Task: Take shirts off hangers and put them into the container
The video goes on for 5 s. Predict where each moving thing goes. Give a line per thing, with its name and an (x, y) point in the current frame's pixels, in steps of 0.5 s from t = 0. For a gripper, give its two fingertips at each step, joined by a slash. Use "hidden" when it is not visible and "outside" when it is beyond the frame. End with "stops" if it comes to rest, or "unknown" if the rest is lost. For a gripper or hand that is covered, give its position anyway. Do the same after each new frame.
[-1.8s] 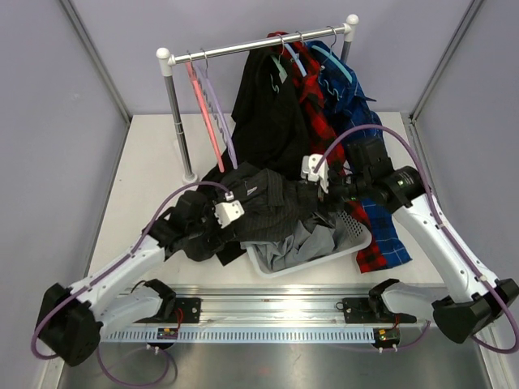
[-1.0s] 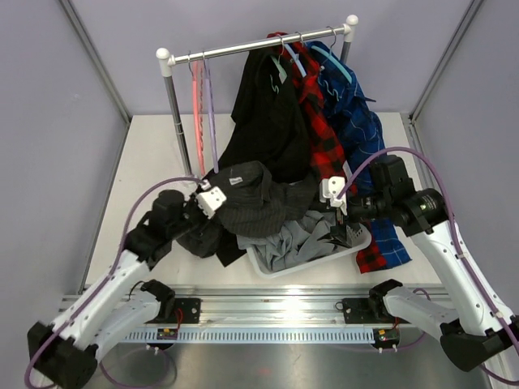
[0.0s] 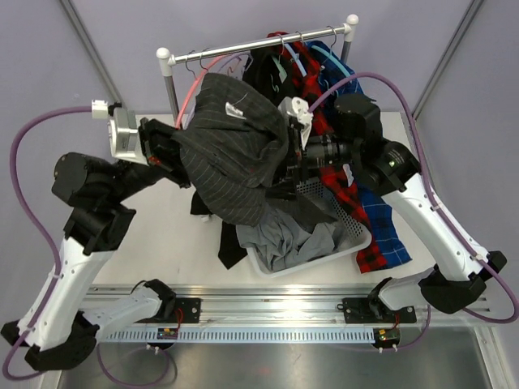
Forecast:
dark pinstriped shirt: (239, 152) (261, 134) (298, 136) (330, 131) (358, 117) (360, 118) (327, 169) (309, 217) stops
pink hanger: (200, 96) (200, 100) (199, 109) (202, 112) (206, 113) stops
lavender hanger: (216, 95) (213, 99) (212, 107) (214, 111) stops
robot's left gripper: (230, 136)/(231, 137) (280, 100)/(280, 102) (281, 90)/(288, 120) (189, 135)/(212, 180) (156, 177)/(182, 210) (153, 188)/(180, 215) (154, 195)/(180, 220) (172, 198)/(198, 221) (191, 200)/(217, 222) (194, 198)/(220, 221) (195, 208)/(220, 225)
robot's right gripper: (255, 192)/(254, 160) (257, 177)/(246, 140) (301, 127)/(301, 127) (351, 106)/(351, 106) (385, 57)/(385, 57) (364, 68)/(364, 68) (332, 130)/(332, 130) (320, 228)/(320, 228) (317, 231)/(322, 215) (311, 172)/(324, 150) (283, 89)/(301, 82)

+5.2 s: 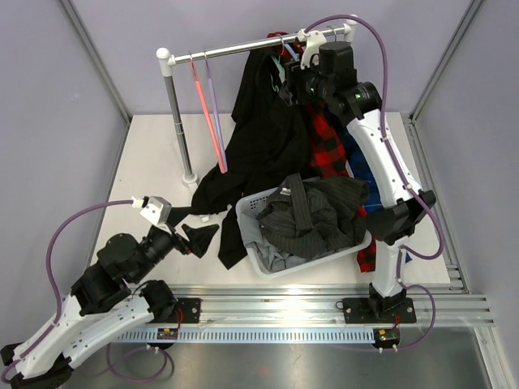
black shirt: (259, 146) (262, 144) (263, 140) (264, 148) (260, 161) (247, 183) (234, 194) (224, 189) (217, 185) (219, 189) (222, 195)
mint green hanger: (278, 81) (280, 78) (277, 71) (276, 83) (269, 110) (250, 160) (226, 178) (215, 167) (207, 160) (210, 165) (215, 178)
robot's left gripper: (192, 208)/(218, 224) (195, 210)/(221, 226) (195, 212)/(221, 227) (195, 213)/(221, 228) (196, 213)/(221, 228) (183, 217)/(209, 230) (167, 212)/(189, 223) (177, 198)/(205, 198) (177, 191)/(196, 187) (183, 182)/(185, 182) (152, 182)/(152, 182)
robot's right gripper: (281, 94)/(296, 89) (287, 91)/(289, 90) (284, 82)/(286, 81) (286, 93)/(288, 91) (292, 127)/(293, 124) (286, 181)/(285, 178) (242, 176)/(242, 172) (226, 161)/(227, 158) (225, 165)/(226, 162) (230, 170)/(231, 167) (245, 181)/(246, 178)

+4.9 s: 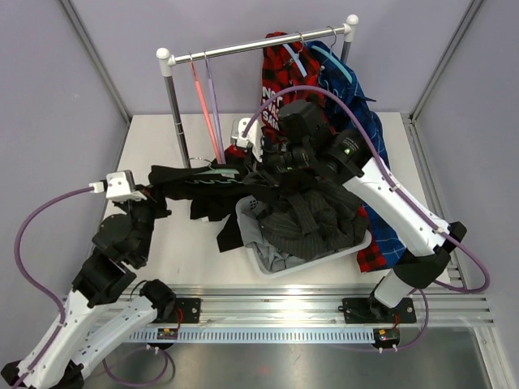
black shirt: (223, 194) (223, 197) (229, 200) (231, 200) (228, 203) (227, 206) (227, 207) (227, 207) (225, 208) (220, 213) (220, 214)
mint green hanger: (217, 175) (215, 183) (224, 191) (226, 192) (218, 199) (213, 211) (212, 212) (211, 212) (210, 216) stops
robot's left gripper: (159, 181)/(160, 181) (156, 190)/(157, 190) (162, 183)/(163, 183) (154, 195)/(187, 204) (165, 198)/(193, 224) (193, 194)/(209, 214) (205, 205)/(208, 208) (205, 206)/(211, 216) (210, 209)/(210, 210) (208, 213)/(208, 214) (203, 210)/(204, 210)
robot's right gripper: (244, 178)/(244, 175) (248, 179)/(248, 175) (254, 184)/(253, 180) (262, 184)/(261, 180) (247, 182)/(246, 179) (235, 200)/(234, 197) (236, 201)/(234, 198) (234, 199)/(232, 196) (235, 201)/(234, 198) (236, 204)/(230, 183) (245, 199)/(250, 172)

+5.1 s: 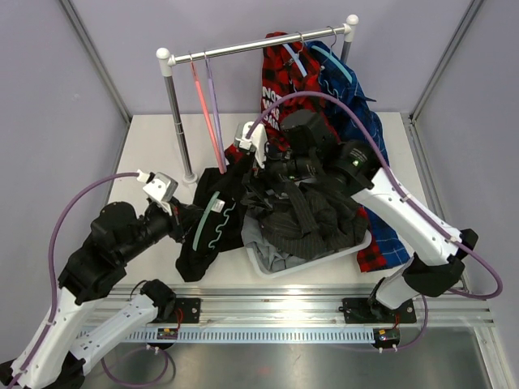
black shirt: (221, 214) (220, 215) (219, 215) (218, 217) (215, 224) (212, 224) (221, 217) (234, 206) (247, 196) stops
mint green hanger: (212, 219) (208, 219) (203, 219) (200, 220) (201, 224) (204, 223) (209, 211) (215, 195) (222, 178) (225, 178) (228, 178)
pink hanger: (208, 113) (208, 113) (208, 113) (208, 113) (208, 113) (208, 113) (209, 110) (212, 106) (214, 102) (217, 98) (219, 95)
lavender hanger: (216, 113) (216, 113) (216, 113) (216, 113) (216, 113) (216, 113) (216, 110) (217, 105) (217, 101) (219, 98) (221, 95)
robot's left gripper: (203, 209)/(203, 209) (198, 205)/(199, 205) (202, 196)/(202, 196) (199, 197)/(200, 197) (208, 208)/(208, 209) (215, 208)/(215, 209) (217, 211)/(218, 212) (172, 194)/(199, 204) (183, 214)/(208, 207) (184, 205)/(195, 201) (169, 202)/(170, 202)
robot's right gripper: (242, 200)/(249, 174) (234, 182)/(234, 182) (211, 174)/(211, 174) (204, 209)/(204, 209) (244, 224)/(234, 196) (242, 221)/(228, 197) (235, 210)/(234, 208) (262, 171)/(262, 169) (257, 174)/(257, 171) (258, 176)/(258, 173) (265, 173)/(265, 171)

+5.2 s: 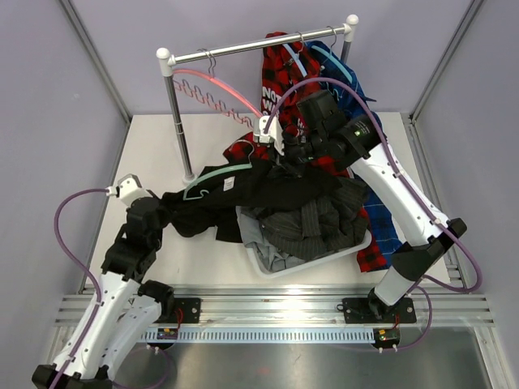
black shirt: (247, 194) (246, 197) (244, 199) (240, 202) (239, 203) (238, 203) (235, 203) (234, 202) (237, 199) (241, 195) (235, 202)
mint green hanger: (230, 178) (226, 184) (223, 191) (217, 205) (215, 211) (215, 214) (214, 216) (212, 217) (203, 212) (193, 207) (184, 203)
robot's left gripper: (164, 202)/(164, 201) (161, 206)/(182, 197) (176, 194)/(204, 211) (202, 205)/(212, 220) (210, 213)/(213, 217) (214, 215)/(216, 217) (216, 213)/(217, 214) (216, 211)/(217, 212) (198, 214)/(200, 216) (177, 228)/(180, 230) (162, 227)/(165, 229)
robot's right gripper: (269, 174)/(269, 171) (270, 166)/(270, 163) (256, 180)/(255, 177) (242, 194)/(240, 192) (241, 195)/(239, 192) (243, 202)/(236, 179) (239, 188)/(245, 161) (231, 195)/(237, 181) (246, 164)/(246, 164) (272, 146)/(272, 146) (258, 183)/(259, 176)

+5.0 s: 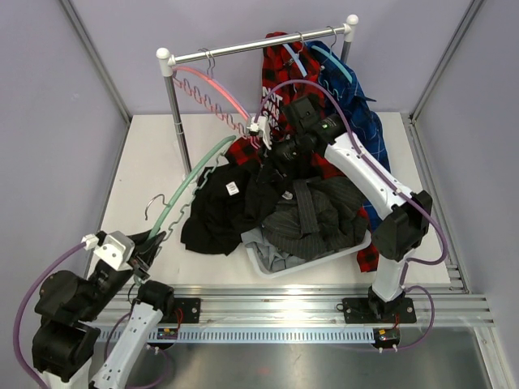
mint green hanger: (182, 203) (216, 204) (230, 216) (240, 217) (259, 196) (298, 147) (325, 112) (283, 106) (251, 101) (245, 99) (242, 103)
robot's left gripper: (161, 228)/(164, 230) (188, 222)/(190, 225) (209, 224)/(210, 228) (215, 222)/(216, 226) (204, 193)/(218, 222) (165, 178)/(196, 202) (167, 187)/(197, 208) (169, 195)/(198, 213) (175, 201)/(202, 218) (181, 204)/(207, 219) (191, 210)/(215, 203)
robot's right gripper: (258, 182)/(259, 177) (288, 194)/(283, 170) (282, 209)/(274, 184) (268, 212)/(267, 211) (286, 195)/(285, 193) (340, 146)/(341, 144) (344, 128)/(346, 127) (294, 111)/(296, 109) (254, 102)/(255, 100) (249, 103)/(250, 102) (255, 124)/(275, 99)

